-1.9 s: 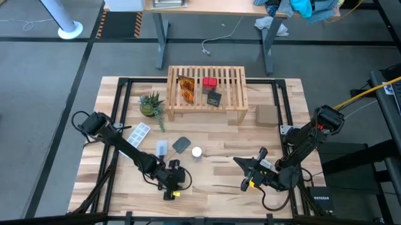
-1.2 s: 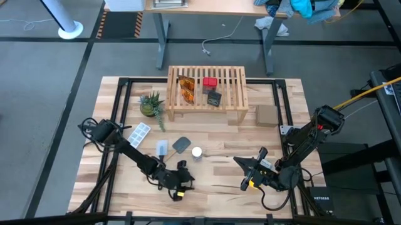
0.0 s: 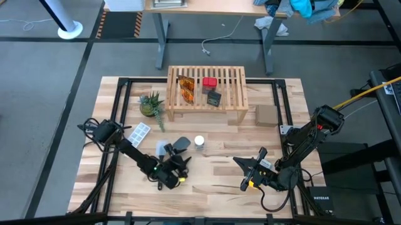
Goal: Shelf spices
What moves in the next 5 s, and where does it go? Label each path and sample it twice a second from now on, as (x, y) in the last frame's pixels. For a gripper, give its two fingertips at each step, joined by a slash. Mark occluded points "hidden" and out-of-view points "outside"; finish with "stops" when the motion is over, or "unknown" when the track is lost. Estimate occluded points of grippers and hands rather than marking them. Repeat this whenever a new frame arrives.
robot's left gripper: (187, 149)/(191, 156) (188, 145)/(192, 151) (182, 138)/(186, 145) (183, 138)/(186, 145) (184, 139)/(187, 147) (184, 141)/(187, 148) (183, 142)/(186, 150) (183, 142)/(186, 150) (184, 143)/(187, 151) (184, 143)/(187, 151) (184, 141)/(187, 148)
robot's right gripper: (234, 158)/(234, 158) (233, 159)/(233, 158) (238, 155)/(238, 155) (231, 151)/(231, 151) (235, 142)/(235, 142) (245, 135)/(245, 135) (264, 127)/(264, 127) (257, 139)/(257, 138) (251, 143)/(251, 143) stops

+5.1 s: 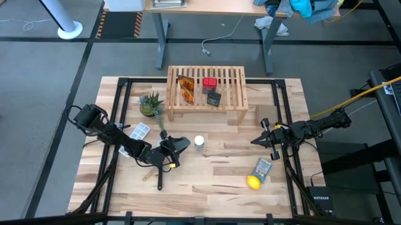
spice jar with white lid: (199, 143) (199, 143) (199, 143) (199, 143) (199, 143) (199, 143) (199, 143) (198, 141) (197, 141) (192, 133) (181, 116)
robot's left gripper: (184, 140)/(187, 147) (189, 140)/(191, 148) (190, 139)/(192, 147) (190, 135)/(194, 148) (193, 136)/(197, 151) (197, 133)/(202, 148) (196, 133)/(201, 147) (197, 135)/(201, 144) (198, 136)/(201, 143) (193, 131)/(196, 138) (179, 110)/(183, 118)

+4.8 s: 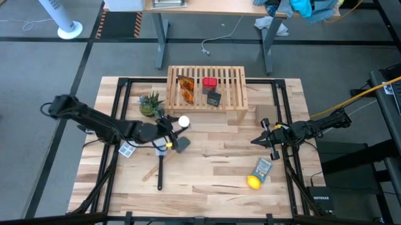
spice jar with white lid: (185, 124) (176, 105) (175, 96) stops
robot's left gripper: (185, 119)/(188, 126) (175, 100)/(178, 108) (173, 91)/(177, 98) (173, 91)/(176, 98) (173, 89)/(177, 99) (176, 86)/(180, 100) (167, 82)/(172, 97) (150, 91)/(154, 105) (143, 101)/(146, 111) (152, 109)/(153, 113) (156, 118)/(156, 119)

